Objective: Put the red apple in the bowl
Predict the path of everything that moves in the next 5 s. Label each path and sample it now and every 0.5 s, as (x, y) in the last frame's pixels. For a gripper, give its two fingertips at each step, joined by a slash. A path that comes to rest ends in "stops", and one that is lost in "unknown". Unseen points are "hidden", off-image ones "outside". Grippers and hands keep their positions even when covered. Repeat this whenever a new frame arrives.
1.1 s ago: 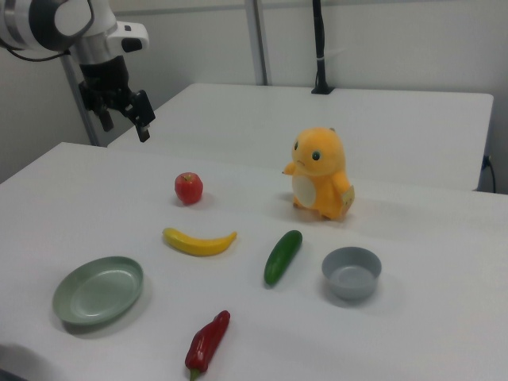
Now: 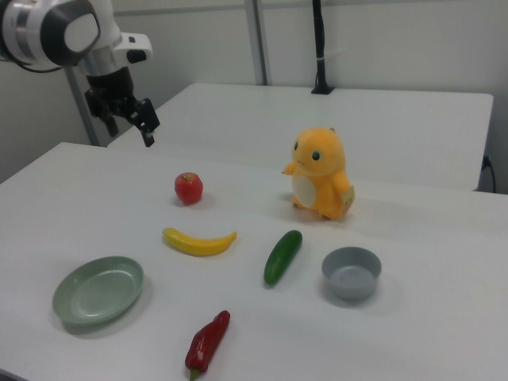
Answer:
red apple: (189, 188) (189, 188) (189, 188) (189, 188) (189, 188) (189, 188) (190, 185) (198, 151) (209, 127) (245, 130) (294, 160)
gripper: (150, 144)/(118, 135) (179, 140)/(151, 129) (190, 160)/(163, 153) (197, 178)/(172, 173) (201, 181)/(176, 178) (201, 184)/(179, 182) (201, 183)/(181, 181) (209, 151)/(189, 149) (220, 119)/(201, 115) (253, 117)/(227, 115) (318, 158)/(287, 156)

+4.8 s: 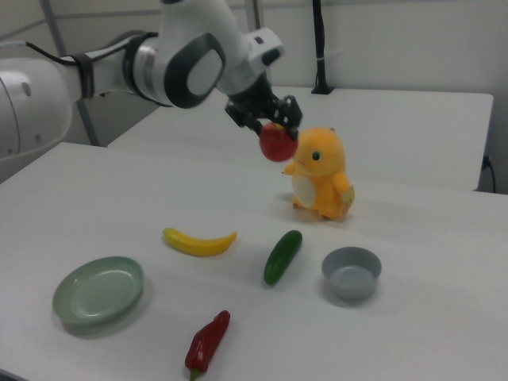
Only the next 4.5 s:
red apple: (279, 142) (321, 193) (348, 231) (350, 246) (352, 262) (353, 269) stops
gripper: (295, 136)/(266, 136) (351, 192)/(318, 189) (370, 234)/(339, 229) (373, 261)/(342, 255) (371, 268)/(341, 262) (374, 268)/(335, 260) (375, 258)/(336, 250) (319, 193)/(280, 180) (198, 161)/(164, 141) (142, 158)/(110, 147)

